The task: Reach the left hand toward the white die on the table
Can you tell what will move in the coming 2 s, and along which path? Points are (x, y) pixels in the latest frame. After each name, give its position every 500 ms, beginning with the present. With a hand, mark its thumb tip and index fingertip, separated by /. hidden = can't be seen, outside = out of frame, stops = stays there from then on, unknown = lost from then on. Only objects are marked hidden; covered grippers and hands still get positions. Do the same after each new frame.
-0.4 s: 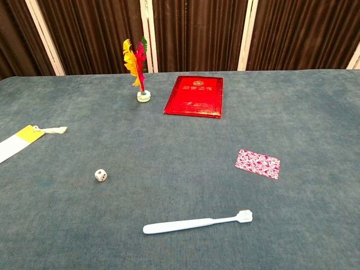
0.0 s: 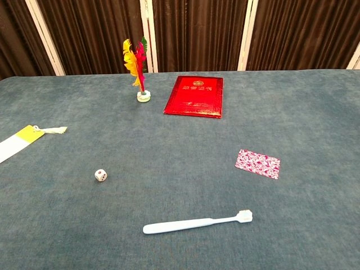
left hand: outside (4, 159)/(44, 124) (47, 185)/(83, 153) (68, 198)/(102, 168) (66, 205)/(101, 175)

